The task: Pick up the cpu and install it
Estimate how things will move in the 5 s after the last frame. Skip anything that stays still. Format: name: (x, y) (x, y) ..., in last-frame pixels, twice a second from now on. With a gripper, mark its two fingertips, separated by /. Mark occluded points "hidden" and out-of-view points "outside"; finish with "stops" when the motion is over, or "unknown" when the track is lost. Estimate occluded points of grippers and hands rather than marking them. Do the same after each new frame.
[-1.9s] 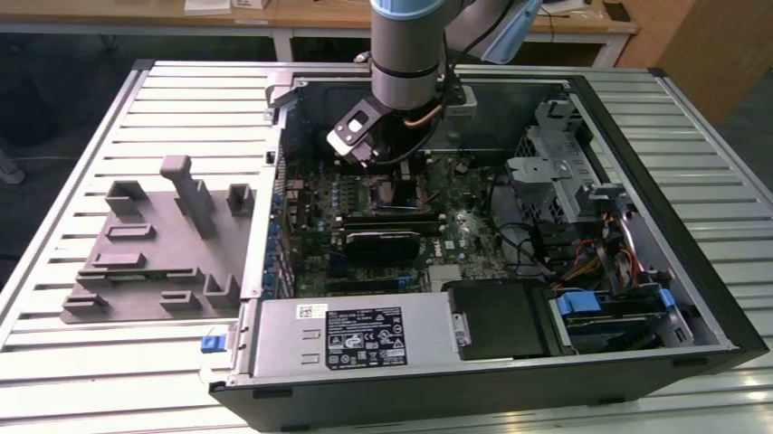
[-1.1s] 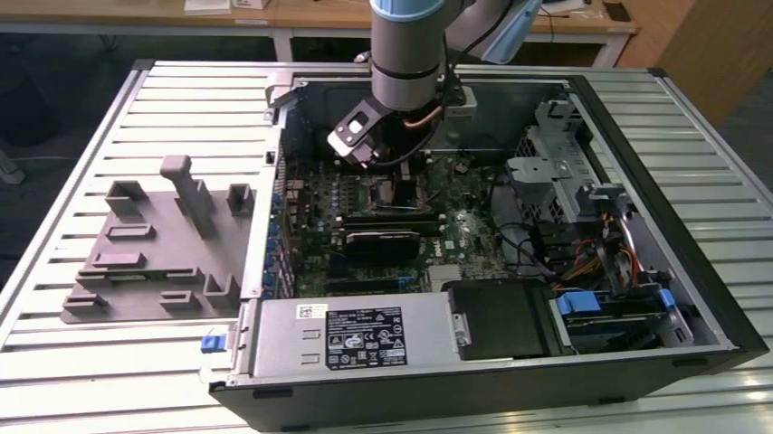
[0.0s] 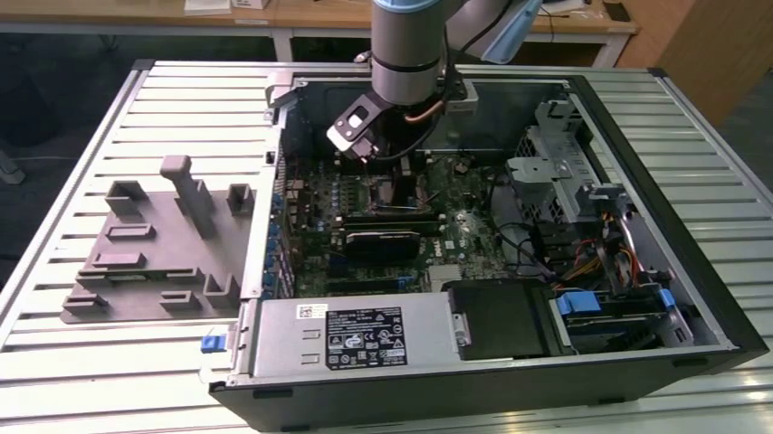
gripper: (398, 206)/(395, 182) (399, 202)/(396, 178) (399, 201)/(396, 177) (399, 201)/(396, 177) (398, 197)/(396, 182) (398, 192)/(397, 187) (398, 189)/(397, 189) (397, 189)/(397, 189) (398, 187)/(398, 186) (398, 182)/(398, 182) (399, 176)/(399, 176)

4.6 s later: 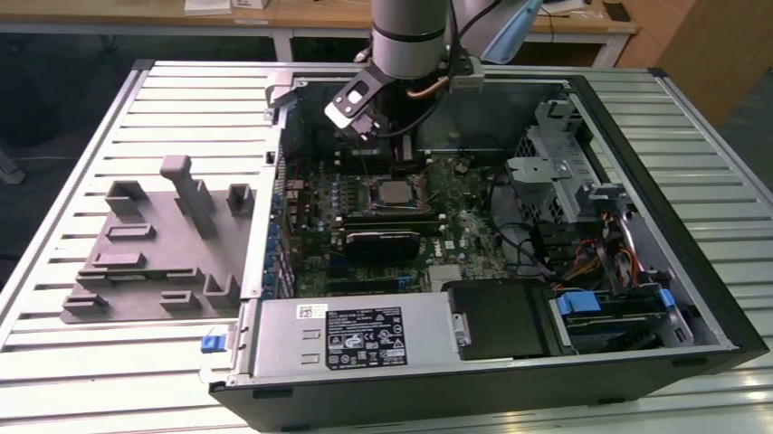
gripper: (398, 181)/(398, 181) (399, 175)/(399, 174) (400, 171)/(400, 171) (400, 170)/(400, 170) (400, 170)/(400, 170) (400, 170)/(400, 169) (400, 167)/(400, 166) (401, 164)/(400, 164) (401, 164)/(401, 164) (408, 164)/(408, 163) (418, 163)/(418, 163)

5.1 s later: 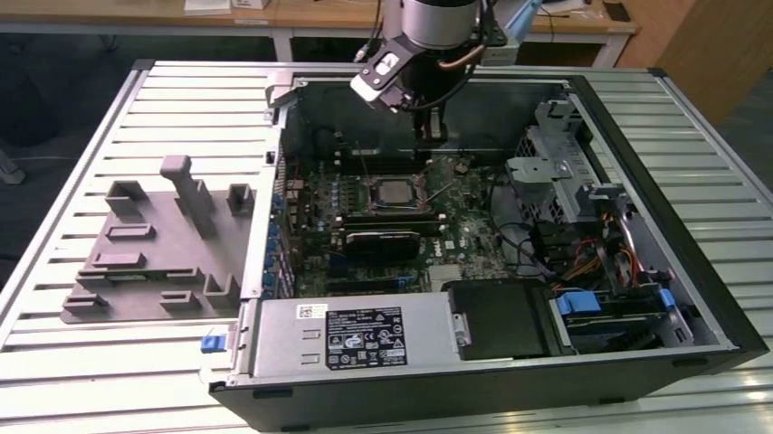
gripper: (420, 163)/(420, 163) (431, 163)/(431, 163) (444, 163)/(444, 162) (455, 163)/(455, 162) (461, 163)/(461, 163) (464, 166)/(464, 166) (464, 171)/(464, 171) (463, 175)/(463, 175) (462, 177)/(462, 177) stops

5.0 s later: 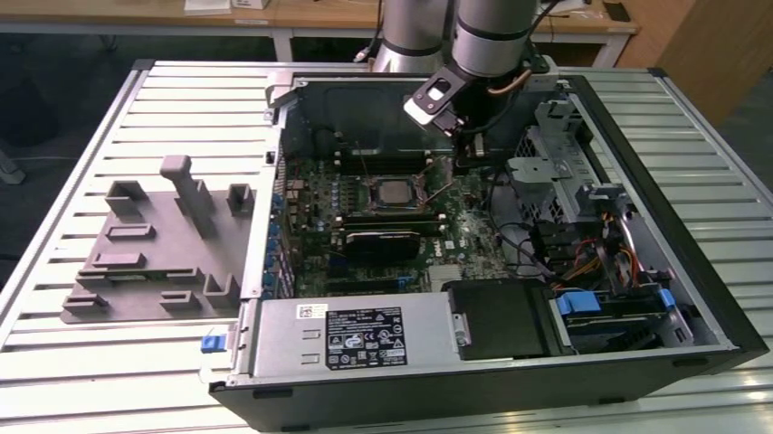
metal CPU socket retention frame: (434, 180) (430, 178) (423, 179) (413, 183) (403, 188) stops
gripper: (457, 177)/(457, 177) (450, 178)/(450, 177) (443, 178)/(443, 177) (435, 178)/(434, 178) (426, 178)/(426, 178) (417, 178)/(417, 178) (408, 178)/(408, 178) (398, 178)/(398, 178) (389, 179)/(389, 178) stops

